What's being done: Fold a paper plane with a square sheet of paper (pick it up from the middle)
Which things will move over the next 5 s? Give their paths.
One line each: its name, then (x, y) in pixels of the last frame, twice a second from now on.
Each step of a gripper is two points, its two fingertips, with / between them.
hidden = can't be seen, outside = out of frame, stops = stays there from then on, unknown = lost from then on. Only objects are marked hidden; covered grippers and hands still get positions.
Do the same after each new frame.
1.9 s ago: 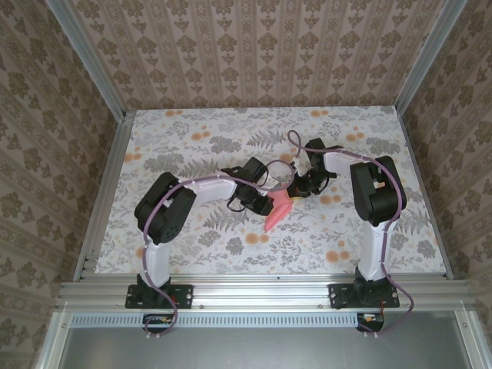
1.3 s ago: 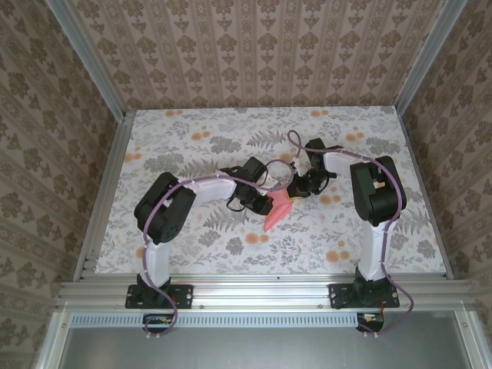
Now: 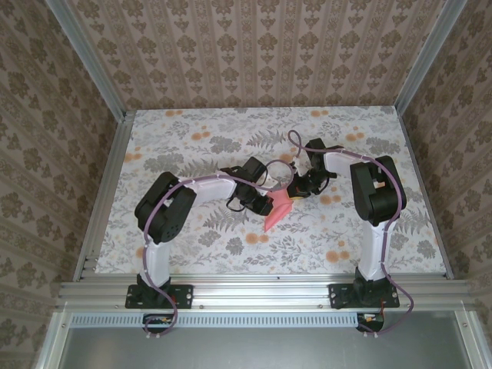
robot's right gripper: (288, 198)/(288, 198) (287, 198)/(288, 198) (287, 198)/(288, 198) (288, 191)/(290, 192) (295, 202)/(295, 203) (280, 209)/(280, 209) (281, 212)/(282, 212) (282, 213)/(282, 213) (285, 210)/(286, 210) (288, 205)/(288, 205) (289, 205)/(289, 206)

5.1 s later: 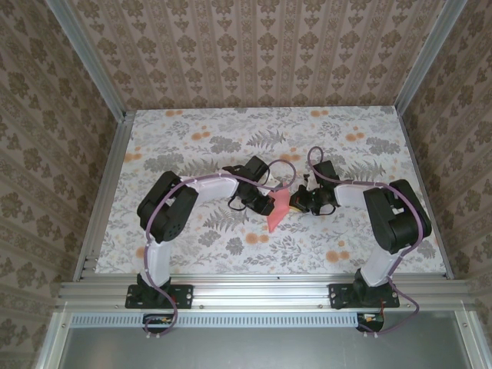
robot's right gripper: (289, 205)/(289, 206) (289, 201)/(290, 201) (291, 201)/(291, 201) (283, 210)/(283, 211) (281, 211)/(281, 211) (282, 213)/(283, 213) (279, 218)/(279, 218) (277, 218)/(278, 218) (276, 220)/(276, 220) (273, 223)/(273, 223) (274, 224)/(274, 224)

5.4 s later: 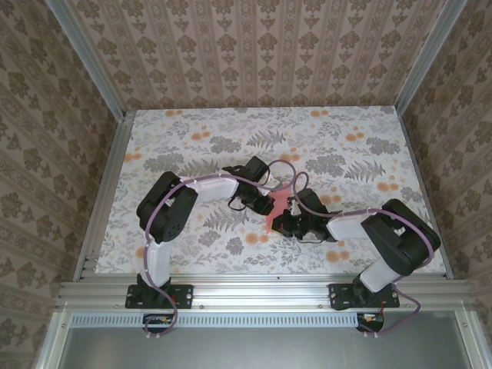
robot's right gripper: (270, 228)/(271, 228) (271, 228)/(271, 228) (266, 229)/(267, 230) (266, 226)/(266, 226) (269, 230)/(269, 230) (279, 213)/(279, 213) (278, 212)/(279, 212) (283, 208)/(283, 209) (286, 202)/(286, 203) stops

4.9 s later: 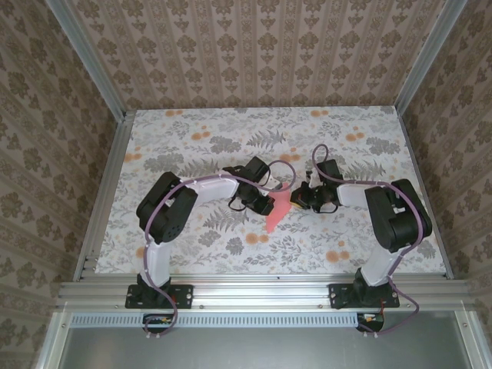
robot's left gripper: (268, 212)/(268, 212) (262, 207)/(269, 210) (272, 201)/(273, 202) (266, 208)/(266, 208) (264, 212)/(264, 212) (264, 212)/(264, 212) (264, 212)/(264, 212) (264, 212)/(264, 212) (263, 206)/(271, 210) (272, 216)/(282, 223) (271, 217)/(281, 224)
robot's right gripper: (289, 201)/(290, 201) (290, 204)/(291, 204) (289, 196)/(293, 199) (289, 201)/(295, 204) (287, 202)/(292, 206) (284, 202)/(290, 206) (283, 201)/(287, 205) (280, 197)/(282, 198) (284, 202)/(284, 202) stops

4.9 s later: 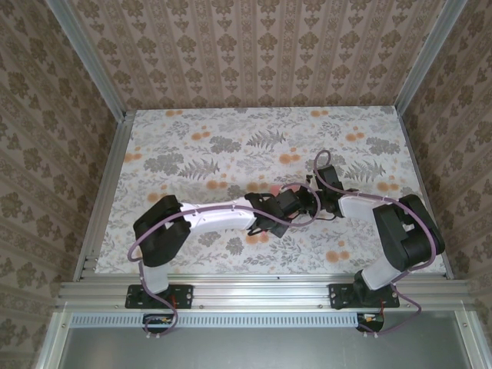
pink folded paper: (281, 208) (281, 207) (281, 205) (281, 204) (278, 203) (275, 203) (273, 202) stops
robot's left gripper: (271, 218)/(281, 224) (270, 218)/(280, 224) (267, 217)/(276, 223) (270, 218)/(272, 220) (266, 218)/(266, 218) (264, 214)/(265, 214) (263, 213)/(263, 213) (262, 210)/(262, 210) stops

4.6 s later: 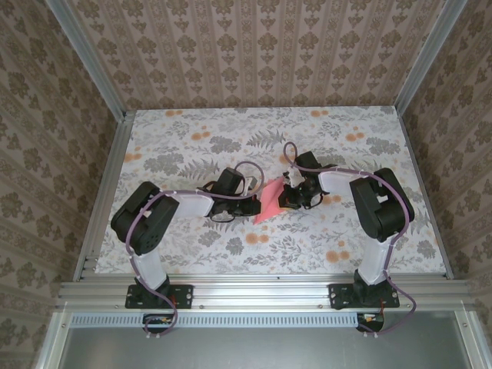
robot's right gripper: (279, 207)/(280, 207) (279, 207)/(280, 207) (279, 204)/(279, 204) (279, 203)/(281, 203) (279, 197)/(282, 198) (273, 191)/(275, 192) (274, 192)/(276, 193) (275, 194)/(276, 195) (271, 195)/(271, 196) stops

